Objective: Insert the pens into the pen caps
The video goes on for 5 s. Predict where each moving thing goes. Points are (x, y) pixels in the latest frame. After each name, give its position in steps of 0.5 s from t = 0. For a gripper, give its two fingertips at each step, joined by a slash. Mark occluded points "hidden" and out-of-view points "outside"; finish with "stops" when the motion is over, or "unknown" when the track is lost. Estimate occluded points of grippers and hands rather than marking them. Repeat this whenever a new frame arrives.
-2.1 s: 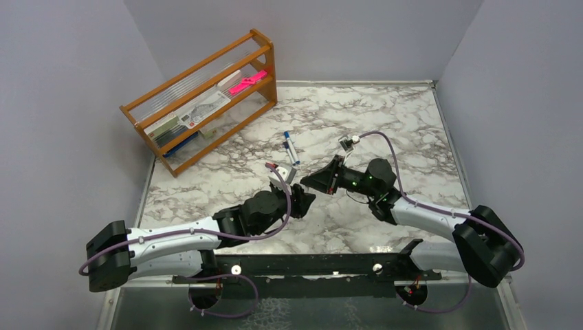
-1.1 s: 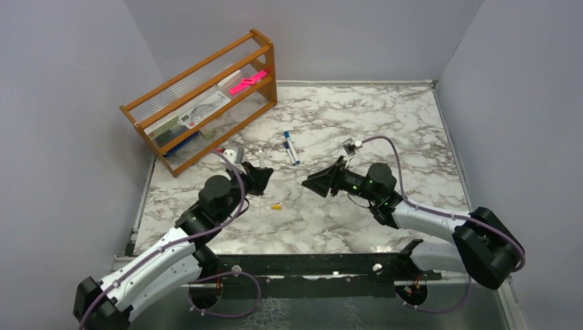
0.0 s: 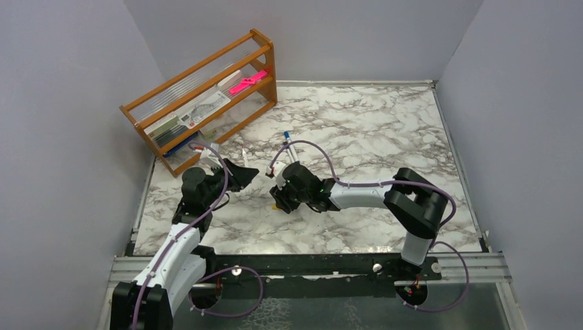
yellow pen cap: (276, 207) (275, 206) hidden hidden hidden (273, 188) (272, 187) (271, 186) hidden hidden hidden
robot's right gripper: (277, 205)/(283, 197) (277, 205)/(285, 195) (271, 194)/(279, 187) (272, 194)/(281, 185) (278, 195)/(286, 188) (278, 188)/(286, 181) (274, 180)/(282, 173) (276, 180)/(285, 174) (267, 178)/(278, 171) (268, 183)/(276, 177) (271, 183)/(272, 182)

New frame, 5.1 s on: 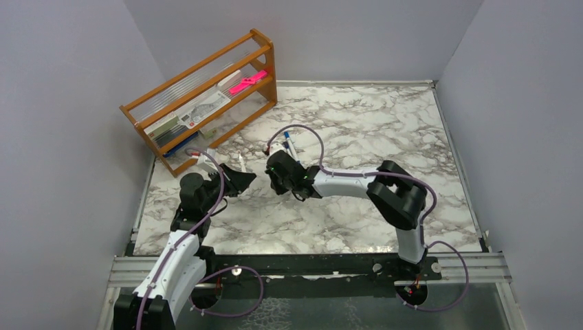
white pen: (243, 167) (260, 174) (268, 176) (272, 175) (272, 174) (272, 173) (272, 173) (273, 171) (273, 168) stops
robot's left gripper: (254, 174)/(255, 174) (271, 182)/(272, 183) (281, 186)/(282, 186) (283, 186)/(284, 186) (283, 184)/(284, 185) (283, 184)/(284, 184) (282, 182)/(283, 182) (283, 179)/(284, 179) (283, 177)/(284, 177) stops
robot's right gripper: (273, 183)/(275, 183) (273, 150)/(274, 150) (272, 142)/(273, 141) (270, 148)/(271, 147) stops

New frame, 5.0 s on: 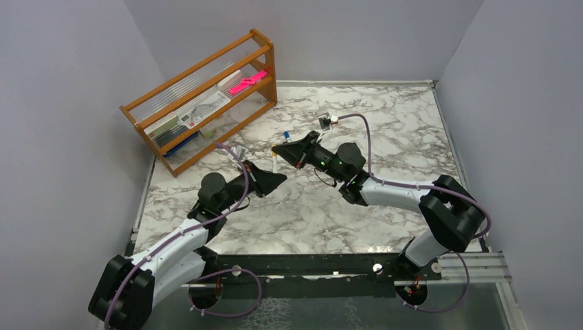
white pen: (275, 166) (273, 162) (270, 155) (277, 157) (282, 160) (288, 164) (290, 163) (298, 157) (302, 163) (302, 169) (302, 172)
yellow pen cap: (275, 152) (272, 149) (269, 143) (278, 145) (284, 148) (290, 151) (292, 151) (300, 144) (304, 151) (304, 157) (304, 160)
robot's left gripper: (284, 173)/(285, 173) (281, 169)/(282, 170) (278, 163)/(279, 164) (288, 167)/(289, 169) (294, 175)/(295, 177) (297, 173)/(298, 175) (298, 170)/(299, 172) (306, 162)/(307, 163) (311, 171)/(311, 173) (310, 178)/(310, 180) (309, 184)/(309, 186)
robot's right gripper: (273, 149)/(274, 148) (272, 151)/(274, 149) (275, 159)/(279, 151) (293, 134)/(298, 123) (291, 146)/(292, 135) (284, 150)/(284, 140) (284, 145)/(284, 143) (292, 136)/(292, 134) (297, 147)/(297, 145) (295, 154)/(295, 151) (294, 159)/(294, 157)

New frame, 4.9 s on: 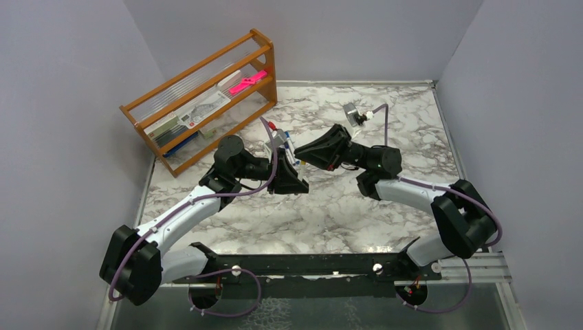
white pen: (302, 173) (302, 167) (288, 147) (277, 142) (272, 148) (287, 157) stops
yellow pen cap: (303, 161) (307, 155) (290, 135) (277, 130) (271, 136) (281, 145) stops
robot's left gripper: (309, 183)/(309, 185) (310, 186)/(310, 188) (302, 164)/(302, 165) (278, 143)/(279, 143) (280, 154)/(282, 153) (278, 161)/(288, 156) (271, 155)/(274, 154) (246, 160)/(266, 157) (241, 166)/(263, 163) (240, 167)/(262, 165) (245, 167)/(266, 167)
robot's right gripper: (294, 159)/(293, 156) (296, 162)/(295, 159) (298, 173)/(301, 165) (314, 178)/(322, 177) (313, 186)/(321, 185) (314, 187)/(322, 187) (308, 164)/(309, 164) (290, 164)/(305, 159) (289, 166)/(303, 160) (297, 167)/(310, 162) (307, 171)/(319, 166)

